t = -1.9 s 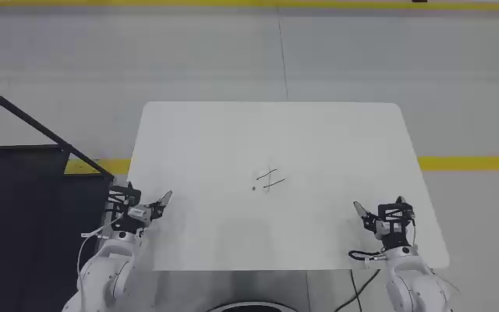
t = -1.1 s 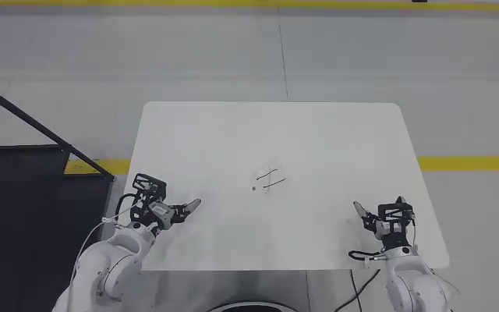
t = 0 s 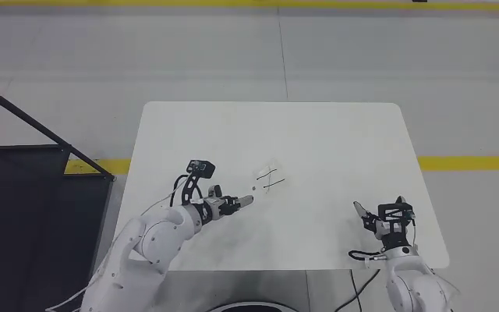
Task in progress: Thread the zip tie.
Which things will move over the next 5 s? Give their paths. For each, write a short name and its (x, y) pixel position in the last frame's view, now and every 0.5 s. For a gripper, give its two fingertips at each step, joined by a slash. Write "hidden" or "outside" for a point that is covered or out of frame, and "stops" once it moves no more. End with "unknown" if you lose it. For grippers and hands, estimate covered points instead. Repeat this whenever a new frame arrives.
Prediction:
robot's left gripper: (218, 192)/(254, 199) (225, 192)/(262, 199) (225, 192)/(262, 199) (225, 192)/(261, 196) (228, 197)/(256, 190) (230, 199)/(257, 190) (235, 194)/(262, 181) (237, 194)/(263, 180) (239, 192)/(264, 175) (246, 189)/(267, 176) (249, 185)/(262, 174)

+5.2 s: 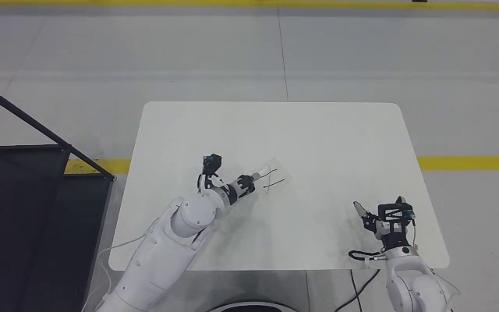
black zip tie: (267, 174) (267, 174) (267, 174) (267, 173) (267, 172) (267, 172) (263, 177) (259, 183) (256, 190) (259, 200) (260, 205)
robot's left gripper: (249, 183)/(261, 173) (252, 180)/(262, 171) (254, 178)/(262, 172) (256, 177)/(259, 174) (256, 175)/(257, 174) (255, 173)/(255, 173) (248, 175)/(248, 175) (241, 188)/(241, 188) (241, 190)/(241, 190) (246, 192)/(246, 193) (244, 202)/(244, 202)
robot's right gripper: (353, 204)/(403, 200) (353, 204)/(403, 200) (353, 204)/(403, 200) (353, 204)/(403, 200) (353, 204)/(403, 200) (353, 204)/(403, 200) (353, 204)/(403, 198) (329, 221)/(375, 196) (321, 226)/(363, 199) (285, 247)/(305, 205) (282, 228)/(299, 203)

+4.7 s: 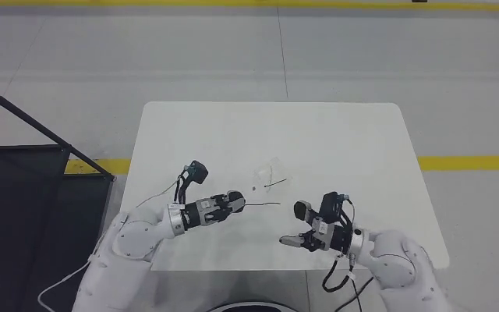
black zip tie: (260, 204) (259, 206) (259, 207) (263, 208) (266, 212) (267, 212) (268, 212) (269, 211) (270, 210) (272, 206) (273, 202)
robot's left gripper: (246, 199)/(246, 199) (244, 202)/(244, 202) (244, 202)/(244, 202) (248, 203)/(248, 203) (252, 206)/(252, 206) (253, 207)/(253, 207) (253, 208)/(253, 208) (253, 208)/(253, 208) (250, 200)/(253, 204) (235, 188)/(247, 206) (242, 193)/(251, 209)
robot's right gripper: (281, 242)/(296, 205) (282, 228)/(299, 203) (282, 228)/(299, 203) (294, 225)/(295, 211) (285, 221)/(285, 214) (279, 215)/(279, 212) (276, 212)/(276, 210) (275, 212)/(275, 212) (276, 211)/(276, 211) (282, 205)/(282, 205) (283, 204)/(283, 204)

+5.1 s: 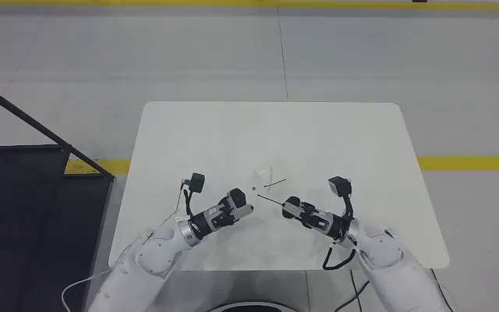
black zip tie: (274, 201) (270, 199) (266, 196) (265, 194) (265, 193) (265, 193) (265, 193) (264, 193) (260, 192) (237, 186) (221, 190)
robot's left gripper: (242, 193)/(251, 209) (249, 190)/(256, 204) (254, 193)/(261, 209) (262, 190)/(266, 198) (262, 189)/(265, 194) (263, 187)/(265, 191) (264, 188)/(266, 191) (265, 189)/(265, 189) (263, 189)/(263, 189) (236, 181)/(236, 182) (220, 186)/(220, 186)
robot's right gripper: (283, 204)/(283, 204) (275, 201)/(275, 201) (274, 201)/(274, 201) (273, 199)/(273, 199) (274, 197)/(274, 197) (273, 198)/(273, 198) (274, 197)/(274, 197) (273, 198)/(273, 198) (283, 201)/(280, 193) (289, 200)/(300, 183) (278, 203)/(297, 182)

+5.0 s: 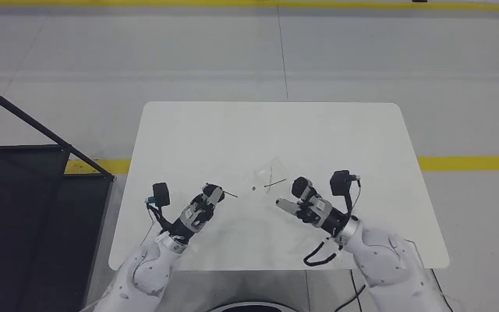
black zip tie: (221, 190) (208, 186) (208, 186) (207, 186) (207, 186) (207, 186) (207, 186) (207, 186) (225, 194) (243, 202) (249, 201)
black zip tie: (275, 183) (275, 183) hidden hidden hidden hidden hidden hidden (278, 187) (271, 197) (264, 202)
robot's left gripper: (220, 186)/(220, 186) (207, 181)/(207, 181) (205, 182)/(206, 182) (205, 182)/(206, 182) (205, 182)/(206, 182) (205, 182)/(206, 182) (205, 182)/(206, 182) (205, 182)/(206, 182) (224, 190)/(224, 190) (248, 198)/(248, 198) (249, 197)/(249, 197)
robot's right gripper: (278, 203)/(297, 182) (251, 200)/(289, 175) (249, 204)/(287, 176) (249, 196)/(275, 171) (256, 189)/(269, 177) (258, 191)/(269, 180) (264, 185)/(264, 184) (266, 179)/(266, 179) (274, 179)/(274, 178) (267, 214)/(267, 214) (264, 213)/(264, 212)

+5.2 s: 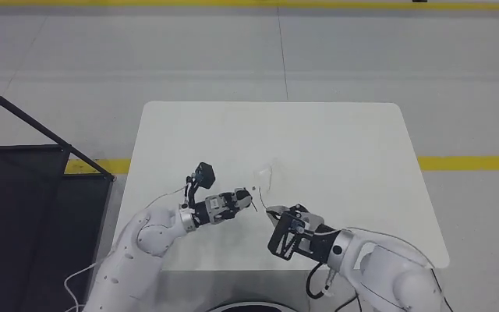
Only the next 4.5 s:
black zip tie: (262, 200) (257, 200) (257, 206) stops
robot's right gripper: (266, 211)/(266, 211) (262, 211)/(263, 211) (262, 218)/(262, 217) (258, 221)/(258, 220) stops

